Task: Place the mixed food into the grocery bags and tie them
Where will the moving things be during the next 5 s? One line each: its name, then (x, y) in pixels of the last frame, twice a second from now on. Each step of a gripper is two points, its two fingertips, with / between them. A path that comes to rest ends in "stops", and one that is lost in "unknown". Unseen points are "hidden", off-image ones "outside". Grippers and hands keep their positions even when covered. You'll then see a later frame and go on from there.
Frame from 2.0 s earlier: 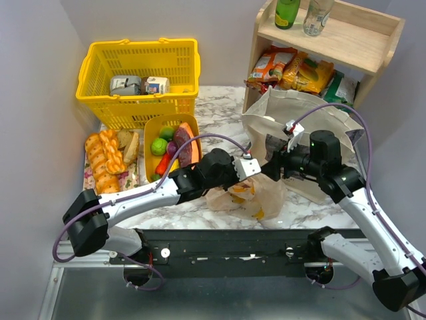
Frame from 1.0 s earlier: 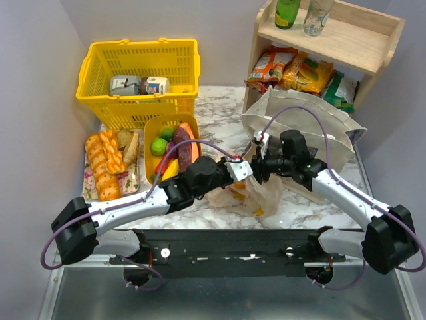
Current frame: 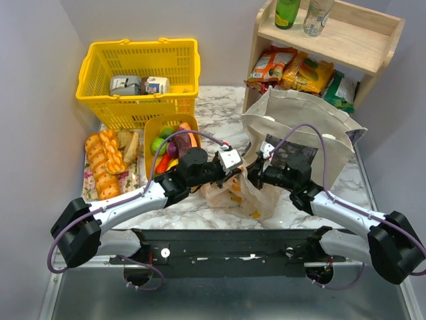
peach plastic grocery bag: (242, 190) (242, 189) (241, 187) (241, 186) (241, 185) (241, 180) (240, 174) (240, 168) (238, 164) (237, 165) (237, 167)
robot's left gripper: (242, 170)/(242, 170) (233, 154)/(244, 173) (209, 153)/(224, 164) (214, 170)/(224, 176) (221, 170)/(221, 170) (203, 158)/(203, 158) (196, 158)/(196, 158) (186, 155)/(186, 155) (174, 158)/(174, 158) stops
robot's right gripper: (234, 175)/(235, 174) (239, 171)/(239, 171) (242, 170)/(242, 170) (242, 170)/(242, 170) (243, 171)/(243, 171) (261, 159)/(261, 159) (272, 159)/(272, 159) (282, 161)/(282, 161) (285, 161)/(285, 161) (287, 161)/(287, 161) (289, 161)/(289, 161)

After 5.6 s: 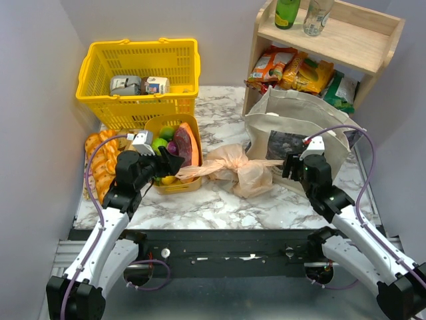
peach plastic grocery bag: (236, 170) (236, 170) (235, 170) (234, 171) (231, 162) (242, 96) (297, 63) (317, 67) (303, 92) (296, 112) (297, 121)
robot's left gripper: (170, 157)/(184, 158) (164, 138)/(182, 141) (157, 121)/(179, 125) (157, 127)/(178, 131) (157, 128)/(178, 132) (180, 118)/(199, 129) (280, 97)/(288, 123) (297, 105)/(300, 130) (289, 145)/(289, 145) (283, 151)/(283, 151) (283, 152)/(283, 152)
robot's right gripper: (285, 161)/(304, 161) (266, 163)/(283, 155) (230, 167)/(245, 149) (232, 176)/(245, 159) (235, 166)/(235, 166) (254, 95)/(254, 95) (310, 62)/(310, 62) (336, 65)/(336, 65) (310, 95)/(310, 95) (305, 124)/(305, 124) (301, 144)/(301, 144)

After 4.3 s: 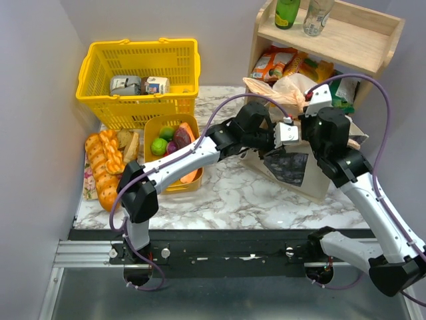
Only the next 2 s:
peach plastic grocery bag: (296, 108) (297, 119) (297, 125) (297, 130) (297, 134)
robot's left gripper: (285, 151)/(285, 151) (284, 151)/(284, 151) (284, 152)/(284, 152) (284, 121)/(292, 147) (208, 89)/(228, 97)
robot's right gripper: (307, 117)/(307, 117) (305, 130)/(305, 130) (297, 159)/(299, 158) (289, 144)/(313, 139) (295, 109)/(320, 109)

